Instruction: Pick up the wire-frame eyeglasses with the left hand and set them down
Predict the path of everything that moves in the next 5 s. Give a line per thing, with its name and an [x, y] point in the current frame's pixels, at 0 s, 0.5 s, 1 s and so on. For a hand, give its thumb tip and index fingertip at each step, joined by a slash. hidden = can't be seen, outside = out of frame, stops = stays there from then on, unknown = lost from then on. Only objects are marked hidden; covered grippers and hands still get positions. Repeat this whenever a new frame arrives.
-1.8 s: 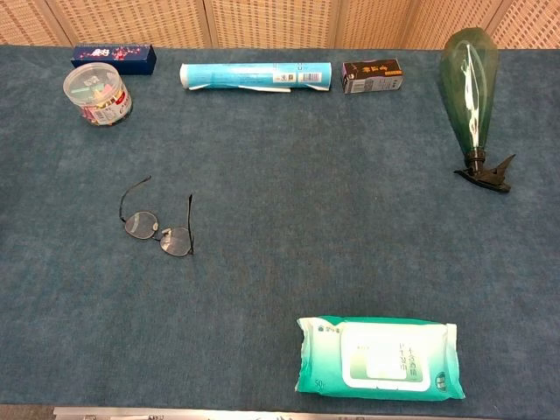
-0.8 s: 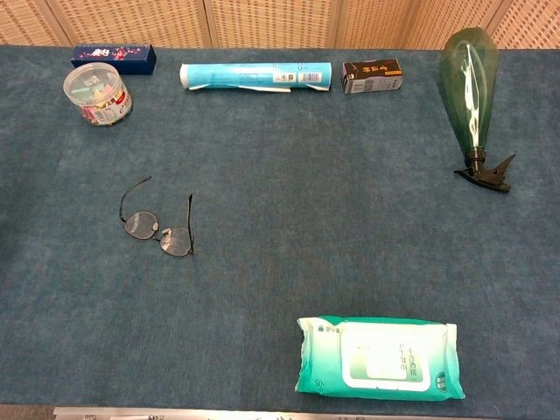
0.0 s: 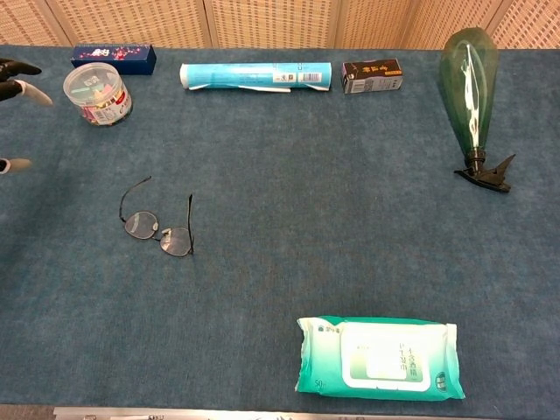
left robot hand: [31, 163]/[52, 104] [54, 172]/[77, 112] [83, 178]/[108, 116] [108, 177]/[136, 114] [126, 180]/[155, 115] [141, 189]/[170, 123] [149, 204]/[178, 141] [159, 217]/[186, 156] [167, 225]/[194, 166] [166, 225]/[195, 167] [151, 217]/[180, 157]

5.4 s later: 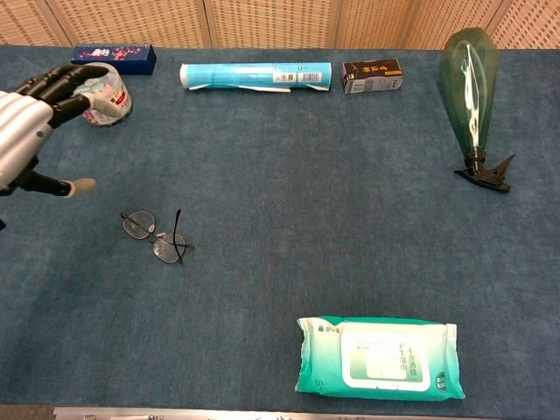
left robot hand: [95, 183]/[122, 115] [96, 206]/[123, 130] [129, 222]/[157, 143] [158, 230]/[187, 152] [181, 233]/[211, 157] [199, 233]/[229, 158] [197, 225]/[224, 153] [188, 220]/[212, 151] [177, 216]/[198, 152] [170, 212]/[190, 151] [169, 217]/[188, 157]

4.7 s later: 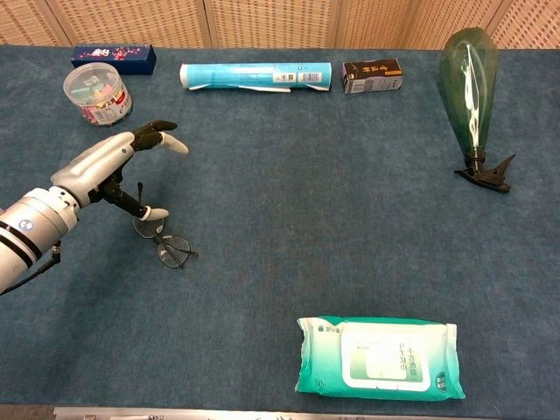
left robot hand: [168, 213]/[187, 152] [170, 220]/[189, 161] [173, 222]/[192, 164] [161, 210]/[181, 151] [133, 202]/[157, 138] [125, 202]/[150, 136] [132, 199]/[156, 130] [137, 206]/[162, 136] [140, 209]/[165, 141] [145, 214]/[171, 147] [146, 219]/[171, 153]

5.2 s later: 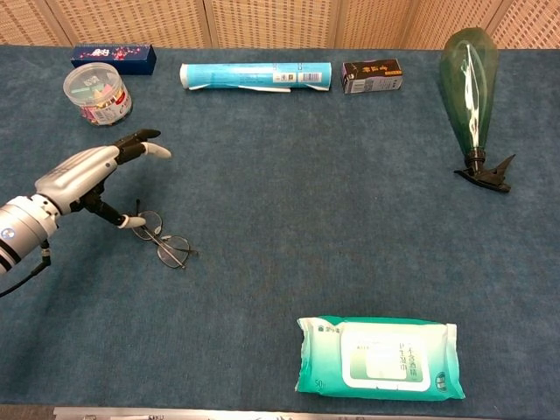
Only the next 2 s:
left robot hand: [145, 221]/[171, 156] [144, 222]/[167, 155] [117, 211]/[140, 138] [45, 189]/[72, 107] outside

